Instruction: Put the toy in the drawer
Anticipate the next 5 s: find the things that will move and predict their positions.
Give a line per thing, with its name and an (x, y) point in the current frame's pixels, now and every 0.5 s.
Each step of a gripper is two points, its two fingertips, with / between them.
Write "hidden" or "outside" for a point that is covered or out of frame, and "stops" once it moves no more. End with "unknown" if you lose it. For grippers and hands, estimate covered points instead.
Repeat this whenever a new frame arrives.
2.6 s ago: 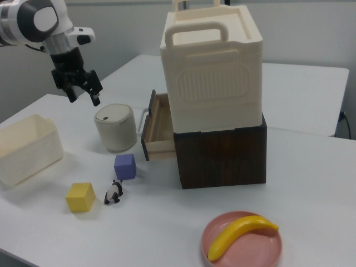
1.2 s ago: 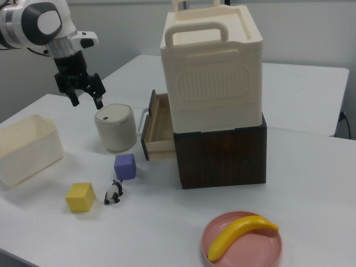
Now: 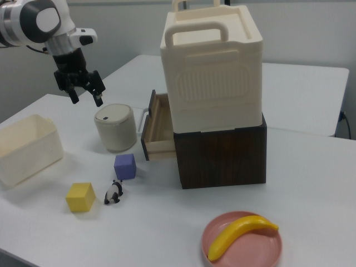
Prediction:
gripper: (100, 105)/(78, 103) (100, 108)/(78, 106) (91, 127)/(69, 125) (100, 153)/(78, 150) (120, 167)/(98, 164) (127, 179)/(104, 178) (131, 189)/(107, 191) (131, 190)/(107, 194) (130, 188)/(105, 193) (126, 190)/(108, 193) (123, 190)/(114, 193)

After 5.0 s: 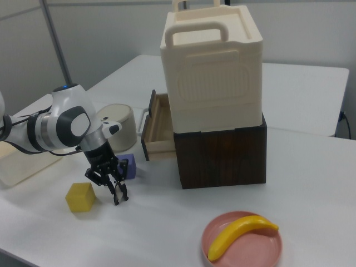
black and white panda toy: (120, 192) (120, 193) (121, 193) (121, 193) (121, 193) (122, 188) (119, 172) (113, 147) (106, 122) (113, 112) (131, 115)
gripper: (123, 190)/(115, 193) (123, 191)/(115, 193) (125, 191)/(114, 193) (132, 186)/(106, 194) (133, 191)/(107, 199) (128, 193)/(117, 197) (129, 173)/(118, 176) (92, 146)/(80, 149) (91, 115)/(79, 118) (127, 116)/(117, 115) (143, 115)/(135, 112)

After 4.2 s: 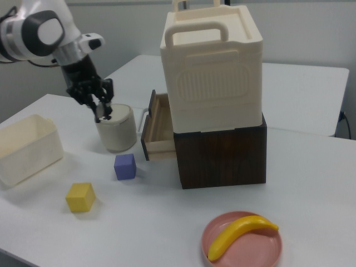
black and white panda toy: (103, 111) (121, 114) (139, 117) (156, 120) (158, 125) (162, 129) (167, 133) stops
gripper: (107, 112)/(96, 114) (135, 117)/(126, 116) (151, 115)/(144, 112) (163, 124)/(155, 120) (164, 126)/(155, 122) (165, 127)/(153, 121) (147, 115)/(132, 110) (124, 109)/(102, 108) (100, 110)/(78, 111) (94, 100)/(72, 99) (98, 94)/(76, 93)

